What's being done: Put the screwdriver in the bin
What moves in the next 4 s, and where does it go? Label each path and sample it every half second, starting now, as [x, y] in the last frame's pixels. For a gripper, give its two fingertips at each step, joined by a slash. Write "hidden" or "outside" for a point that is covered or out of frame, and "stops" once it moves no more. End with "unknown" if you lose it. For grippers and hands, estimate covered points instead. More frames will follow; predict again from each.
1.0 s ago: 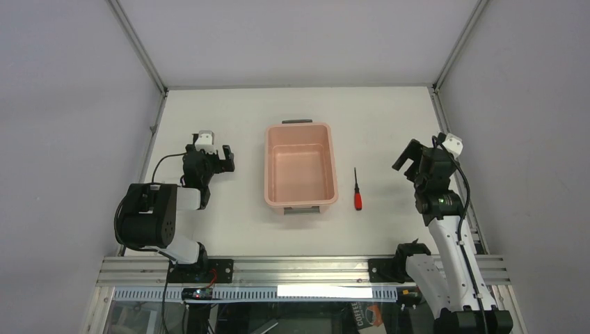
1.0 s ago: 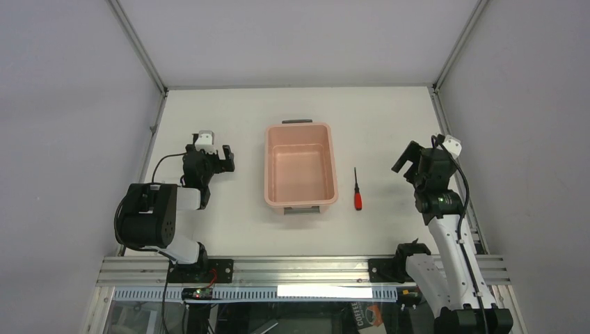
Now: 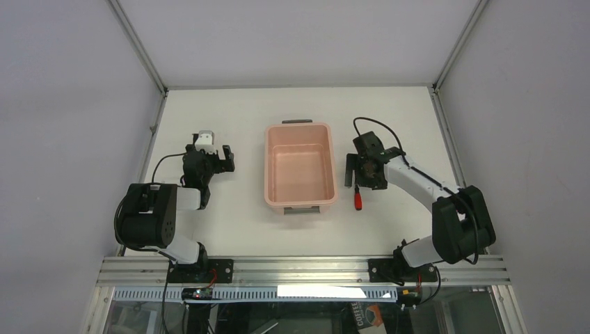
red-handled screwdriver: [357, 190] [358, 188] [372, 160] [356, 145] [307, 157] [302, 176] [304, 182] stops
right gripper: [348, 185]/[374, 188] [356, 192]/[362, 192] [369, 167]/[376, 168] [351, 153]/[358, 154] [304, 163]/[311, 163] [298, 182]/[306, 182] [289, 183]/[317, 185] [301, 165]/[334, 170] [359, 149]/[389, 161]

